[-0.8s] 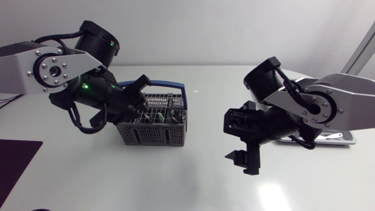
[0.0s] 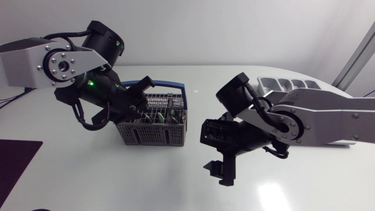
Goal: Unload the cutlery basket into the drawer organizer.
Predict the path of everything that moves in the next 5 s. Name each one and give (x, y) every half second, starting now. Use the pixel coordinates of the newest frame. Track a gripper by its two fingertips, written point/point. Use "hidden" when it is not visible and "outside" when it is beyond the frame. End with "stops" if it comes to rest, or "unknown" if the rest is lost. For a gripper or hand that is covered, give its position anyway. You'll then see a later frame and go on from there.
metal spoon: (150, 125) (150, 125) (150, 125) (150, 125) (150, 125) (150, 125) (149, 119) (142, 107) (142, 103) (151, 104) (163, 106)
robot's left gripper: (141, 120)/(149, 115) (144, 124)/(152, 118) (148, 122)/(155, 118) (148, 121)/(154, 117) (150, 122)/(153, 121) (151, 122)/(152, 121) (146, 115)/(147, 114) (138, 102)/(139, 102) (129, 88)/(129, 88) (142, 103)/(143, 102) (153, 93)/(154, 93)
robot's right gripper: (205, 170)/(208, 144) (201, 173)/(204, 147) (195, 176)/(198, 150) (189, 173)/(194, 148) (188, 173)/(193, 148) (188, 174)/(193, 148) (186, 175)/(191, 149) (186, 175)/(190, 149) (186, 169)/(192, 141) (182, 150)/(192, 120) (171, 133)/(184, 105)

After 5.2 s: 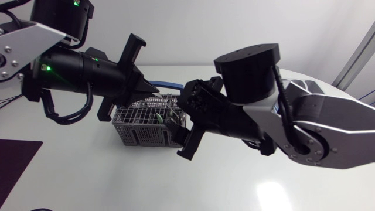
metal spoon: (168, 107) (167, 106) (166, 105) (166, 90) (169, 88) (181, 98) (212, 103) (259, 108) (303, 117) (322, 128) (325, 135)
robot's left gripper: (158, 96)/(159, 96) (159, 96)/(159, 96) (158, 96)/(158, 95) (157, 85)/(159, 77) (149, 64)/(150, 52) (139, 53)/(141, 40) (133, 102)/(139, 95) (144, 114)/(151, 109) (149, 118)/(156, 114) (151, 121)/(158, 117) (150, 121)/(157, 117)
robot's right gripper: (165, 126)/(179, 100) (161, 109)/(168, 97) (162, 103)/(164, 101) (163, 93)/(163, 93) (167, 82)/(167, 82) (176, 103)/(176, 103) (208, 107)/(208, 107) (256, 109)/(256, 109) (301, 123)/(301, 123) (318, 130)/(318, 130) (323, 138)/(323, 134)

